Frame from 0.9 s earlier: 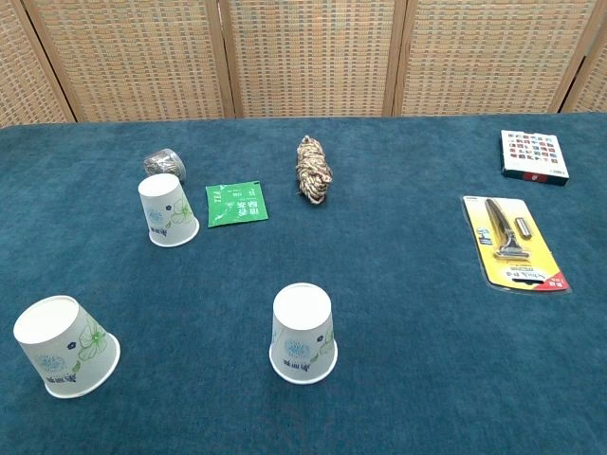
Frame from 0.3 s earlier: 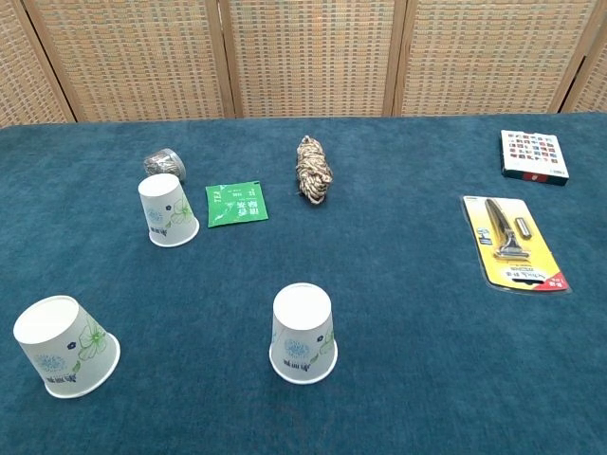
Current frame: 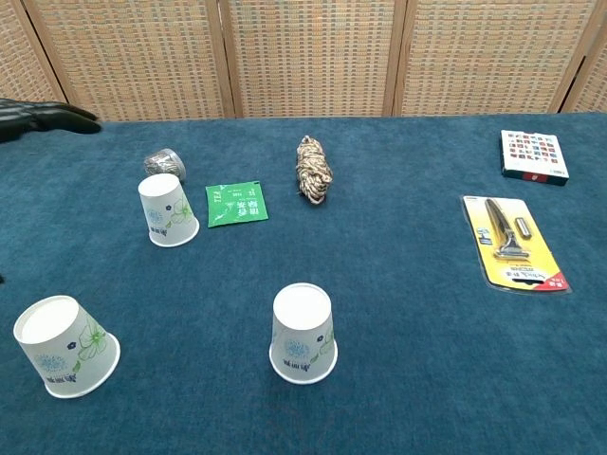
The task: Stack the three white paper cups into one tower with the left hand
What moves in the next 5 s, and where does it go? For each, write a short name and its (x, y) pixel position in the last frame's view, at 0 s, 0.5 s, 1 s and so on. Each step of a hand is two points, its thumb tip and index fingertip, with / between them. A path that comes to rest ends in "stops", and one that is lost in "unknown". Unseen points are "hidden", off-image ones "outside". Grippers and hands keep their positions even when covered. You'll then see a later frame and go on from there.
white paper cup with floral print: (303, 333) (303, 333) (303, 333) (303, 333) (303, 335) (239, 182) (164, 144) (145, 153) (146, 168) (166, 206) (166, 206)
silver and black robot hand: (2, 280)/(100, 129) (175, 327)/(296, 211) (264, 358)/(369, 265) (278, 345)/(331, 297) (280, 342)/(323, 292) (218, 191)/(248, 138) (148, 151)/(166, 105) (129, 159)/(145, 116) (127, 164)/(149, 108) (107, 189)/(161, 92) (18, 300)/(124, 186)

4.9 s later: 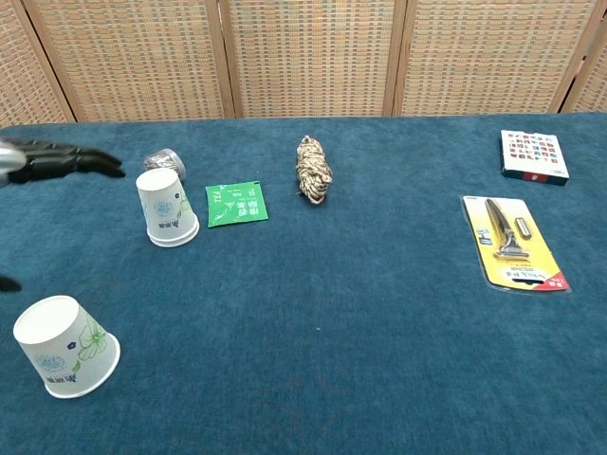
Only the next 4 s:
white paper cup with floral print: (67, 346) (67, 346) (66, 347) (70, 325) (96, 221) (122, 137) (132, 152) (150, 176) (163, 197)
silver and black robot hand: (20, 287)/(124, 174) (10, 349)/(123, 233) (24, 373)/(104, 293) (44, 351)/(94, 295) (79, 245)/(112, 191) (112, 157)/(131, 108) (122, 170)/(139, 124) (131, 181)/(158, 128) (85, 139)/(105, 35)

